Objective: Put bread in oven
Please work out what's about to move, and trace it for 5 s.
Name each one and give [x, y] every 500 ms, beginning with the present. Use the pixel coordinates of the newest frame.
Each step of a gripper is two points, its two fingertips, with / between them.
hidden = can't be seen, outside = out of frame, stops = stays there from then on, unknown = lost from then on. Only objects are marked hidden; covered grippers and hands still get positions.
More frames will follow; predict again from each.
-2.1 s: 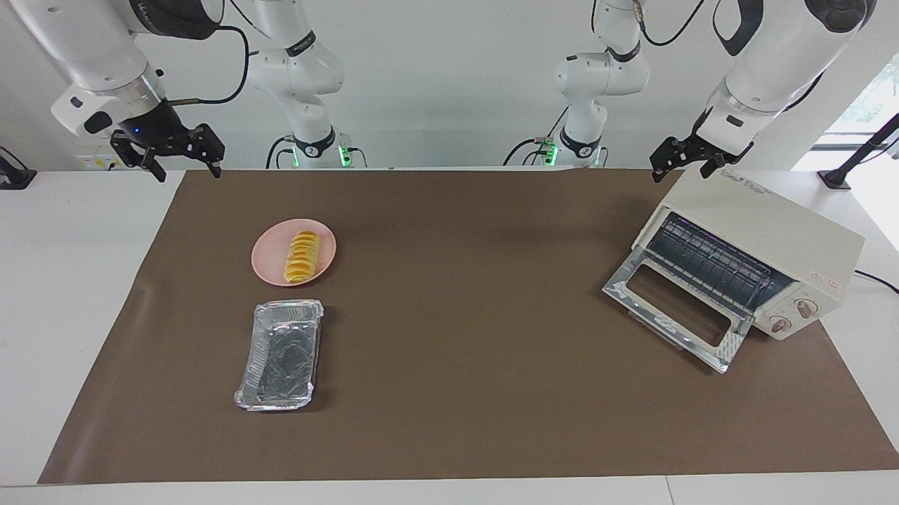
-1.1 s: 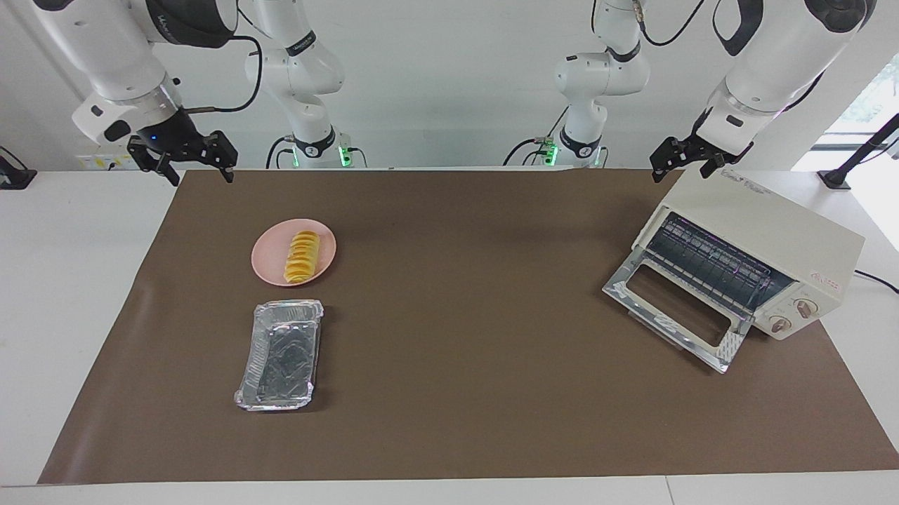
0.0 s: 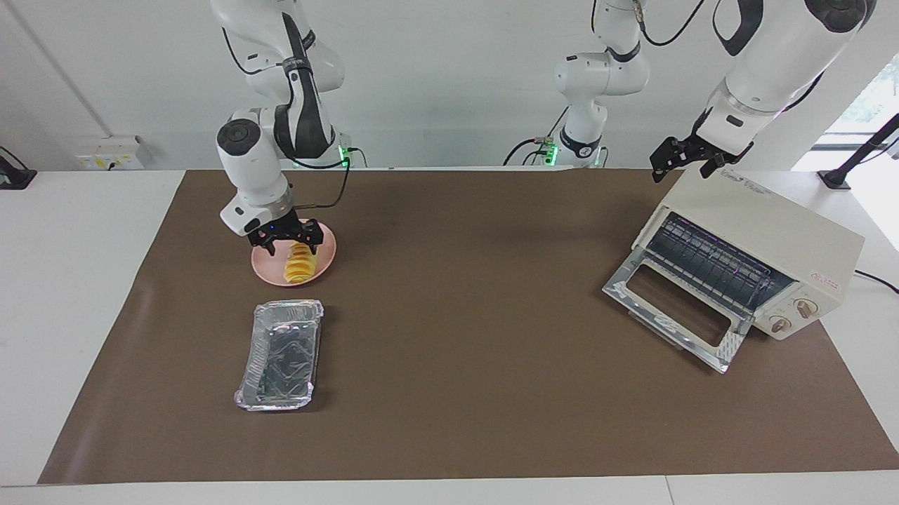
yellow ridged bread loaf: [301, 257] [301, 257] [301, 257] [301, 257] [301, 257] [301, 257] [301, 255] [293, 260] [280, 271] [276, 304] [280, 338]
robot's right gripper: [275, 254]/[313, 253] [278, 260]/[315, 258] [278, 264]/[316, 262] [278, 266]/[316, 265] [280, 267]/[317, 265] [291, 272]/[311, 271] [298, 271]/[305, 270] [290, 263]/[296, 263] [271, 284]/[278, 283] [265, 324]/[272, 324] [275, 357]/[281, 357]

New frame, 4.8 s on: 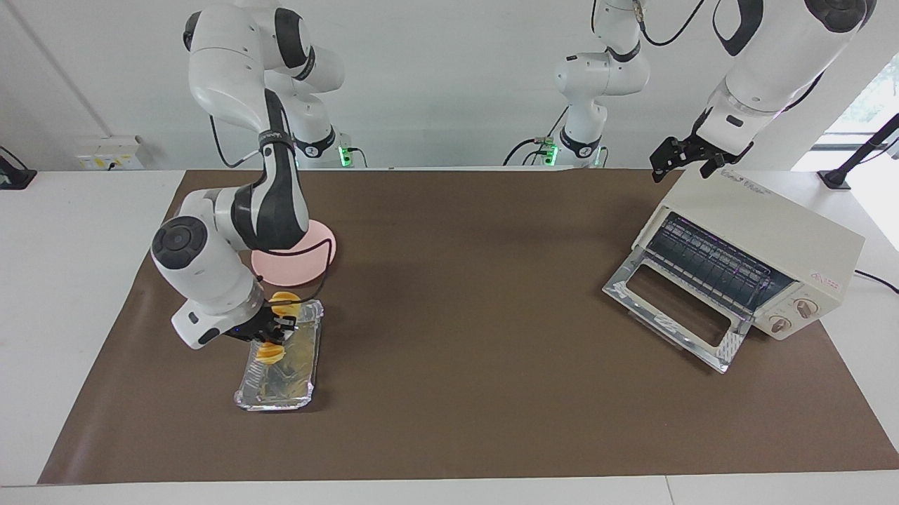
yellow ridged bread loaf: [278, 327] [282, 349] [289, 352] [284, 358] [282, 358] [278, 358] [274, 359] [271, 359] [276, 346] [349, 326] [452, 308]
aluminium foil tray: [281, 355] [281, 355] [281, 355] [281, 356] [281, 356] [278, 357] [275, 358] [277, 358] [288, 348] [362, 330] [466, 312]
robot's right gripper: [272, 345]/[278, 344] [276, 367]/[282, 366] [282, 369]/[290, 369] [259, 363]/[298, 363] [228, 364]/[273, 363] [229, 366]/[273, 364] [248, 368]/[262, 367] [253, 368]/[255, 368] [258, 356]/[260, 356] [327, 335]/[329, 335] [439, 317]/[441, 317]

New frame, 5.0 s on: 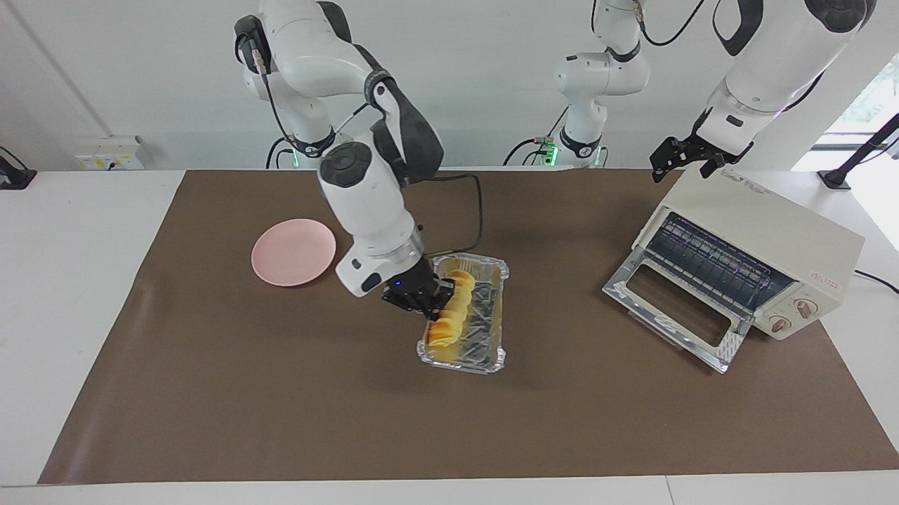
yellow ridged bread loaf: [451, 309] [471, 303] [480, 302] [482, 305] [483, 306] [483, 306] [483, 306] [483, 306] [480, 304] [486, 301] [560, 304]
aluminium foil tray: [465, 313] [485, 306] [492, 303] [490, 303] [490, 303] [490, 303] [490, 303] [490, 303] [487, 302] [495, 300] [573, 302]
robot's left gripper: [659, 179]/[704, 174] [659, 179]/[704, 174] [659, 179]/[704, 174] [659, 179]/[704, 174] [656, 181]/[702, 177] [579, 205]/[626, 207] [459, 268]/[502, 271] [439, 294]/[478, 297] [442, 301]/[468, 303] [461, 301]/[461, 301] [528, 308]/[528, 308]
robot's right gripper: [431, 319]/[433, 318] [464, 316]/[466, 316] [463, 309]/[464, 309] [450, 306]/[480, 305] [385, 311]/[425, 317] [277, 311]/[319, 315] [174, 277]/[221, 273] [144, 212]/[197, 208] [147, 190]/[200, 187] [151, 194]/[204, 191] [162, 187]/[213, 184]

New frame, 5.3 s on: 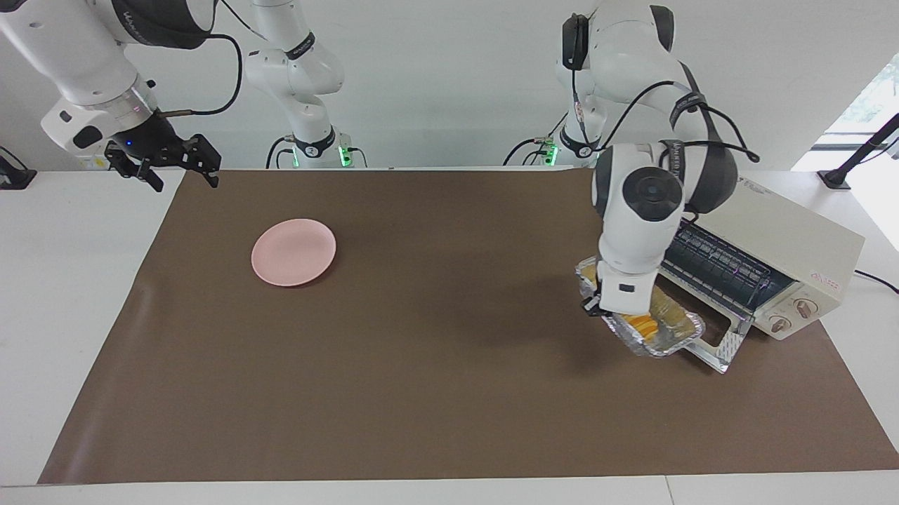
yellow ridged bread loaf: [627, 309] [686, 269] [694, 272] [702, 272] stops
aluminium foil tray: [639, 306] [693, 267] [701, 268] [708, 267] stops
robot's left gripper: [610, 313]/[610, 313] [680, 286]/[680, 285] [688, 287]/[689, 286] [699, 285]/[699, 285] [699, 280]/[700, 280] [700, 286]/[709, 276] [716, 300]/[751, 277] [713, 245]/[761, 237] [673, 185]/[722, 187] [661, 191]/[709, 193] [664, 202]/[711, 203]

